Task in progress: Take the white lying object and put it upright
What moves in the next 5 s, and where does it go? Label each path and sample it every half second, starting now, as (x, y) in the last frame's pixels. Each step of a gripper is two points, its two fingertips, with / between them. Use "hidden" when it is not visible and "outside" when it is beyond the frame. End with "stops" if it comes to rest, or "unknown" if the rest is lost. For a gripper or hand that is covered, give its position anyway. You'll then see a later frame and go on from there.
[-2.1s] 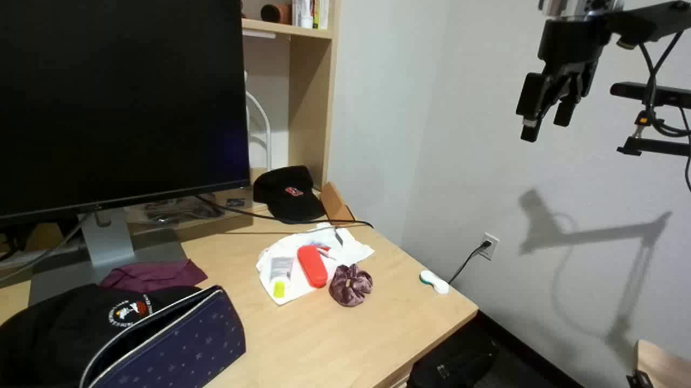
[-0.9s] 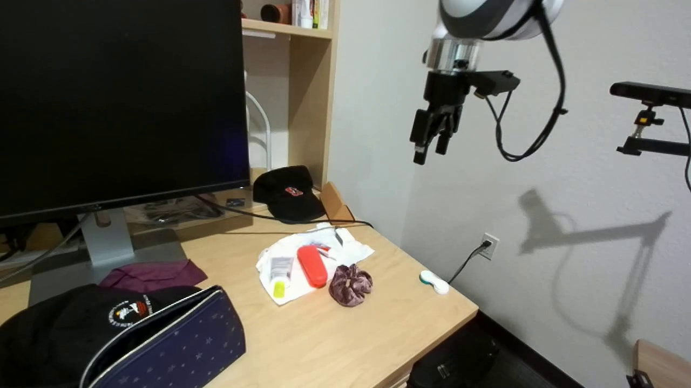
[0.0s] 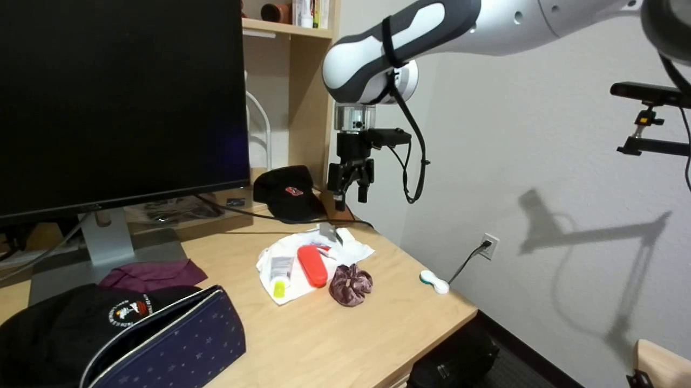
small white box-shaped object: (344, 237) (344, 237) (344, 237) (344, 237) (344, 237) (344, 237) (343, 239) (340, 238) (333, 238) stops
gripper: (363, 202)/(342, 210) (358, 200)/(337, 208) (359, 215)/(336, 223) (367, 223)/(343, 228) (365, 238)/(339, 243) (361, 236)/(341, 240) (356, 238)/(348, 240) (355, 239)/(351, 240) (358, 240)/(341, 244) (354, 237)/(328, 242) (347, 237)/(321, 243)

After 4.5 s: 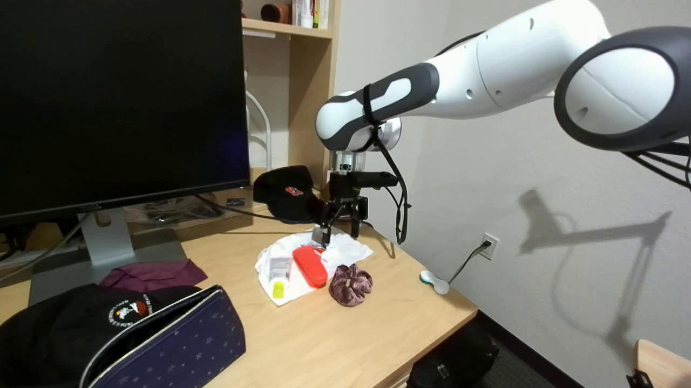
small white box-shaped object: (330, 239) (330, 240) (331, 240) (333, 238) (336, 233) (340, 227) (345, 229) (346, 226) (360, 222) stops
black cable: (285, 219) (285, 219) (285, 219) (285, 219) (285, 216) (285, 210) (285, 211) (285, 207) (287, 204) (287, 207) (286, 210)
gripper: (355, 237)/(329, 242) (347, 237)/(322, 242) (340, 244)/(324, 248) (338, 245)/(329, 247) (341, 230)/(331, 232) (347, 223)/(338, 226) (351, 230)/(342, 233) (351, 227)/(342, 229) (364, 223)/(355, 224) (369, 223)/(359, 227) (365, 226)/(357, 231)

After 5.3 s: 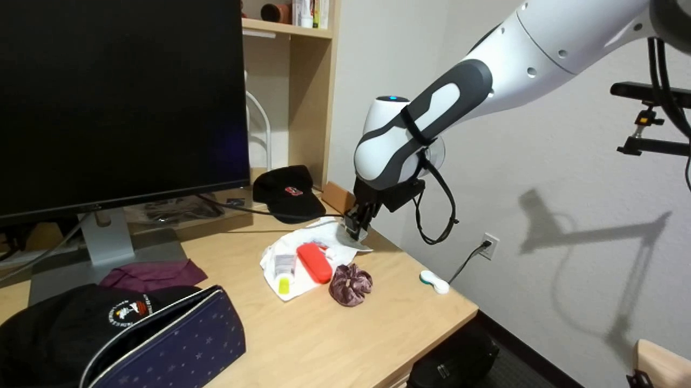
small white box-shaped object: (357, 232) (381, 254) (386, 255) (376, 252) (355, 248) (347, 249) (358, 248) stops
gripper: (363, 232)/(355, 237) (385, 252)/(380, 258) (401, 259)/(396, 266) (384, 250)/(379, 258) (359, 249)/(352, 257) (354, 253)/(345, 258) (366, 249)/(356, 252) (370, 246)/(360, 250) (371, 253)/(353, 262) (375, 253)/(349, 266) (389, 257)/(364, 274)

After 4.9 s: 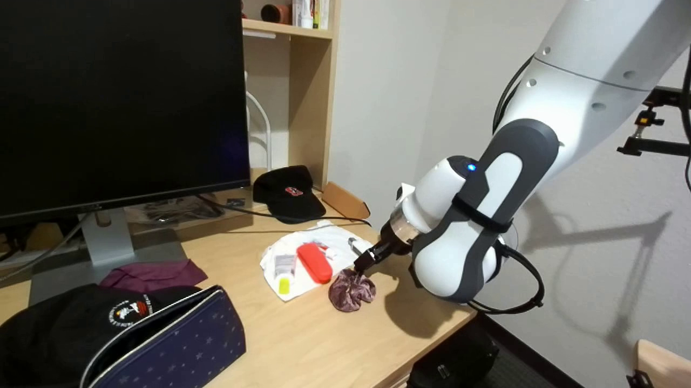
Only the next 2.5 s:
gripper: (384, 254)/(358, 270) (399, 257)/(378, 277) (407, 262)/(390, 286) (458, 273)/(446, 297) (463, 221)/(449, 236) (440, 208)/(424, 217)

